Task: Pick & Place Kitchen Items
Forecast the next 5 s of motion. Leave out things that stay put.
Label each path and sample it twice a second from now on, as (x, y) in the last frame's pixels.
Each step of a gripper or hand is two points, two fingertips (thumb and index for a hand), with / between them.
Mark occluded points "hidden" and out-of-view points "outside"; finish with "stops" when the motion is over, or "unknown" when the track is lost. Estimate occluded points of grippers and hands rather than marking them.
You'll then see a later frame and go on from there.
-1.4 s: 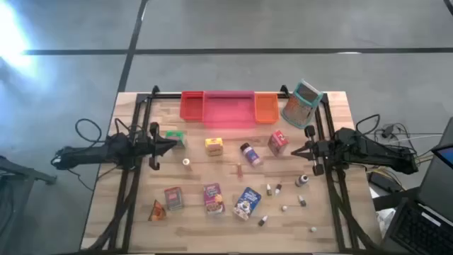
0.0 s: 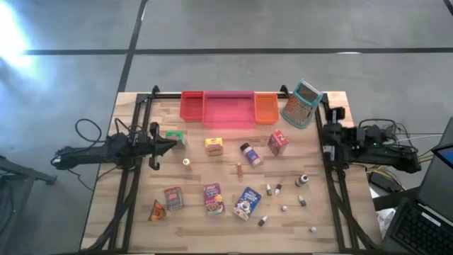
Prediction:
robot's right gripper: (314, 125)/(314, 125) (284, 103)/(284, 103) (265, 94)/(267, 92) (272, 95)/(278, 90) (275, 102)/(280, 96) (273, 99)/(281, 93) (273, 111)/(279, 103) (274, 120)/(280, 113) (275, 124)/(283, 118) (278, 125)/(287, 118) (277, 132)/(289, 125)

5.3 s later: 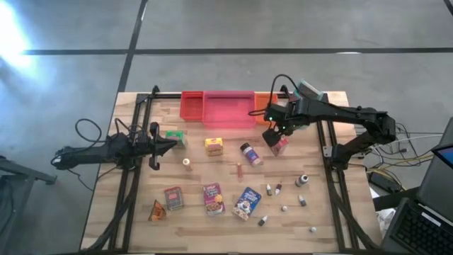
pink carton: (278, 143) (278, 143) (278, 143) (278, 143) (273, 139) (257, 118) (244, 103) (241, 98) (244, 97) stops
robot's right gripper: (273, 138)/(284, 131) (272, 143)/(283, 136) (272, 147)/(282, 141) (273, 146)/(280, 142) (271, 144)/(277, 141) (255, 116)/(260, 113) (235, 102)/(240, 99) (236, 99)/(241, 96) (241, 98)/(246, 95) stops

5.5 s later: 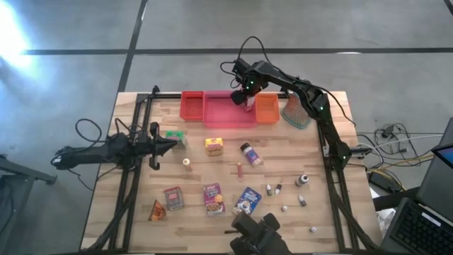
robot's left gripper: (179, 143)/(179, 145) (179, 143)/(179, 145) (179, 143)/(179, 145) (179, 143)/(179, 145) (179, 144)/(179, 145) (179, 144)/(179, 145) (179, 144)/(179, 145) (179, 141)/(180, 146) (190, 133)/(191, 143) (204, 128)/(207, 141) (210, 132)/(212, 145)
robot's right gripper: (242, 100)/(249, 96) (241, 95)/(250, 90) (241, 94)/(249, 89) (239, 111)/(241, 107) (245, 114)/(245, 114) (269, 127)/(269, 127) (298, 130)/(298, 130) (302, 131)/(302, 131) stops

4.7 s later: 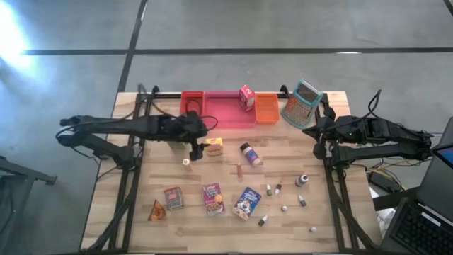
yellow carton: (214, 147) (214, 147) (214, 147) (214, 147) (214, 147) (214, 146) (216, 140) (223, 118) (226, 111) (228, 109) (229, 107)
robot's left gripper: (208, 131)/(210, 144) (210, 132)/(212, 145) (211, 137)/(213, 149) (213, 138)/(214, 151) (215, 138)/(216, 150) (215, 140)/(215, 148) (216, 137)/(216, 144) (227, 113)/(225, 120) (226, 100)/(223, 106) (230, 103)/(227, 108) (233, 102)/(230, 108)

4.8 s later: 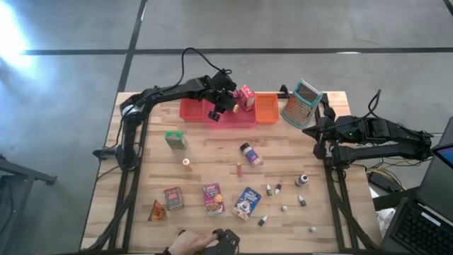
human hand: (206, 250)/(217, 235) (204, 248)/(215, 233) (203, 245)/(213, 231) (202, 243)/(212, 229) (202, 241)/(212, 226) (201, 238)/(210, 223) outside outside outside outside (197, 254)/(202, 246)
robot's left gripper: (232, 103)/(229, 109) (232, 102)/(229, 108) (229, 103)/(227, 109) (229, 102)/(227, 108) (229, 94)/(226, 104) (227, 87)/(225, 98) (223, 97)/(222, 101) (220, 114)/(220, 114) (220, 115)/(220, 115) (221, 113)/(221, 113) (223, 112)/(223, 112)

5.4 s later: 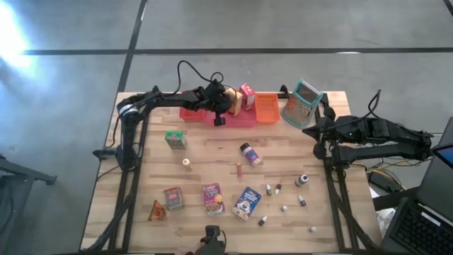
robot's left gripper: (227, 108)/(227, 108) (224, 113)/(224, 113) (228, 109)/(228, 109) (228, 107)/(228, 107) (228, 104)/(228, 104) (228, 104)/(228, 104) (222, 109)/(222, 109) (207, 113)/(207, 115) (177, 118)/(178, 127) (168, 121)/(169, 131) (163, 125)/(164, 135)

